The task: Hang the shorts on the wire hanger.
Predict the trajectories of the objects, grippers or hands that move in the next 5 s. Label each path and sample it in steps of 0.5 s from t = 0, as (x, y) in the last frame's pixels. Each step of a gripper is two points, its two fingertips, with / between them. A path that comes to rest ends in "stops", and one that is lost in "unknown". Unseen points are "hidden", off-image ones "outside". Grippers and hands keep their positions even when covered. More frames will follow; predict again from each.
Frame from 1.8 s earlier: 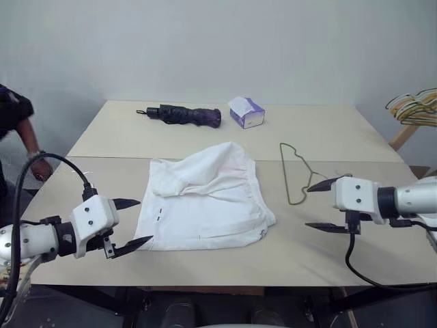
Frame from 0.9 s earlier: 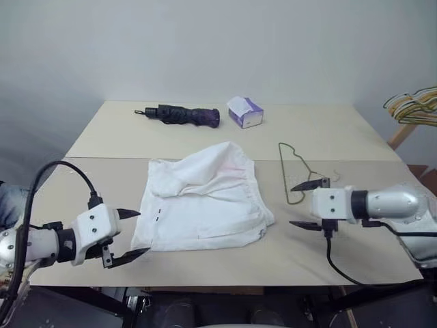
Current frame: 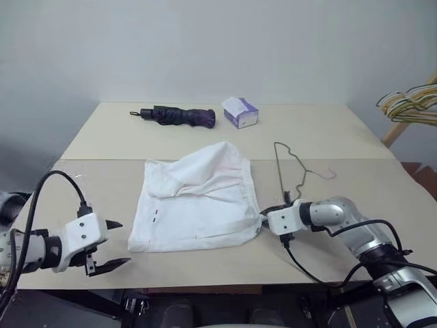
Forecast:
white shorts: (197, 202) (196, 202) (198, 201) (197, 215) (194, 141) (192, 116) (191, 203) (190, 213) stops
left gripper: (124, 225)/(132, 258) (138, 228)/(139, 257) (142, 236)/(143, 246) (129, 241)/(129, 245) (103, 129)/(105, 133) (101, 108)/(104, 112) (128, 264)/(128, 269) (127, 269)/(127, 291) (123, 213)/(130, 246) (143, 183)/(154, 218) (158, 175)/(169, 210)
right gripper: (259, 213)/(262, 223) (258, 214)/(260, 221) (259, 215)/(261, 221) (264, 227)/(266, 233) (276, 137)/(275, 144) (275, 111)/(273, 117) (260, 219)/(262, 224) (261, 224)/(269, 244) (272, 194)/(273, 223) (277, 176)/(266, 198) (280, 177)/(267, 196)

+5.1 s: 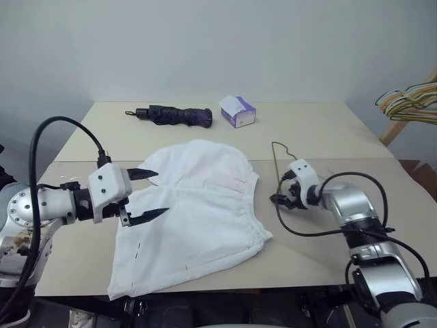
green wire hanger: (296, 172) (298, 178) (292, 178) (292, 178) (270, 144) (242, 113) (226, 117) (221, 118) (218, 111) (216, 105) (213, 98)
left gripper: (159, 174)/(170, 208) (159, 175)/(170, 209) (171, 172)/(182, 209) (174, 176)/(184, 214) (185, 158)/(201, 170) (195, 116)/(203, 118) (193, 110)/(198, 111) (194, 106)/(198, 106) (195, 98)/(199, 98) (185, 92)/(188, 93) (174, 86)/(178, 88)
right gripper: (281, 178)/(269, 198) (307, 189)/(290, 210) (296, 179)/(280, 200) (295, 192)/(292, 195) (278, 175)/(274, 177) (254, 159)/(251, 161) (245, 163)/(243, 165) (243, 162)/(237, 170) (252, 152)/(232, 178) (246, 161)/(233, 186) (239, 171)/(234, 193)

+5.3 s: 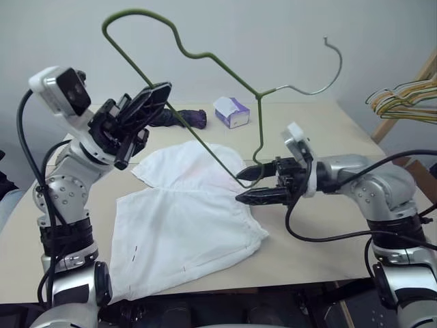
white shorts: (184, 217) (184, 217) (184, 217) (184, 217) (186, 216) (189, 215) (189, 215) (190, 214) (192, 211) (194, 204) (183, 212)
green wire hanger: (212, 94) (208, 99) (249, 124) (295, 166) (306, 217) (305, 215) (302, 216) (283, 209) (269, 187) (259, 159) (226, 166)
left gripper: (168, 82)/(171, 85) (166, 84)/(170, 86) (170, 128)/(179, 141) (176, 175)/(190, 199) (185, 183)/(195, 213) (189, 184)/(198, 215) (189, 185)/(199, 215) (189, 186)/(199, 216) (189, 184)/(200, 214) (186, 180)/(197, 210) (172, 155)/(175, 189)
right gripper: (236, 176)/(235, 198) (233, 185)/(232, 191) (261, 197)/(260, 200) (296, 221)/(296, 224) (315, 261)/(315, 264) (311, 257)/(311, 260) (311, 258)/(311, 261) (301, 251)/(302, 254) (288, 230)/(289, 233) (274, 207)/(274, 209) (254, 197)/(254, 200)

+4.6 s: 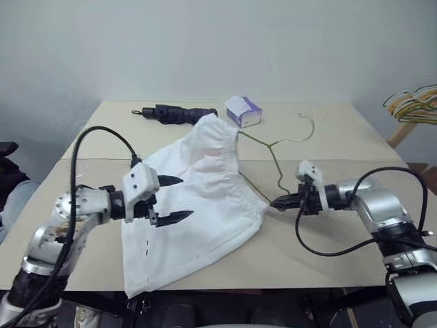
white shorts: (191, 204) (180, 214) (175, 219) (173, 219) (171, 219) (168, 217) (174, 215) (179, 213) (191, 212) (203, 207) (210, 201)
green wire hanger: (253, 156) (219, 168) (202, 176) (199, 178) (195, 169) (193, 152) (193, 154) (192, 156) (193, 165) (195, 166) (199, 158)
left gripper: (184, 180)/(194, 211) (169, 148)/(170, 183) (171, 150)/(164, 181) (165, 165)/(169, 176) (162, 159)/(166, 168) (160, 146)/(165, 156) (156, 148)/(162, 158) (151, 150)/(158, 160) (152, 156)/(158, 167) (155, 157)/(161, 167) (158, 152)/(165, 162)
right gripper: (270, 203)/(270, 206) (250, 196)/(250, 199) (240, 195)/(241, 198) (239, 197)/(240, 200) (249, 171)/(243, 188) (259, 182)/(248, 199) (253, 185)/(246, 195) (247, 187)/(244, 192) (253, 184)/(252, 187) (255, 167)/(254, 170) (237, 155)/(236, 158)

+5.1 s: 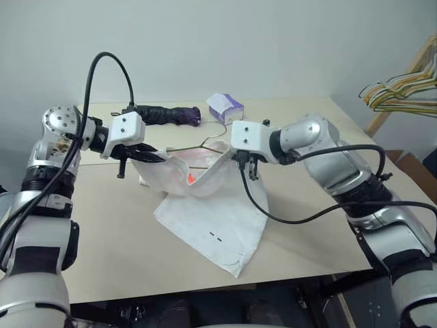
white shorts: (210, 200) (210, 200) (211, 201) (211, 200) (213, 199) (236, 195) (320, 177) (388, 173) (397, 183) (407, 193) (408, 197)
green wire hanger: (199, 156) (199, 156) (200, 156) (200, 153) (207, 151) (255, 146) (365, 129) hidden hidden hidden hidden
left gripper: (159, 151)/(166, 161) (160, 150)/(167, 160) (160, 150)/(167, 160) (160, 146)/(167, 157) (162, 133)/(168, 152) (162, 107)/(172, 140) (183, 126)/(195, 157) (199, 139)/(210, 170) (201, 138)/(211, 172) stops
right gripper: (232, 154)/(231, 158) (231, 153)/(231, 172) (229, 150)/(225, 176) (234, 161)/(230, 169) (239, 163)/(236, 170) (278, 169)/(276, 175) (359, 159)/(361, 171) (427, 152)/(432, 171) outside outside outside

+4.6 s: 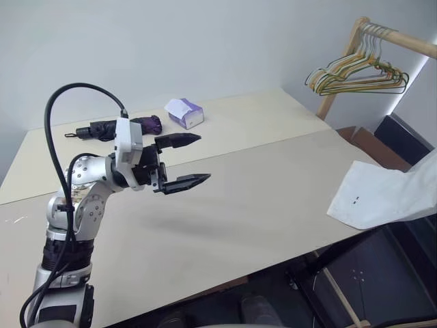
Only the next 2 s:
white shorts: (408, 193) (408, 197) (407, 202) (407, 206) (406, 210)
left gripper: (202, 137)/(212, 175) (201, 137)/(211, 175) (201, 137)/(211, 174) (193, 138)/(206, 173) (183, 139)/(199, 170)

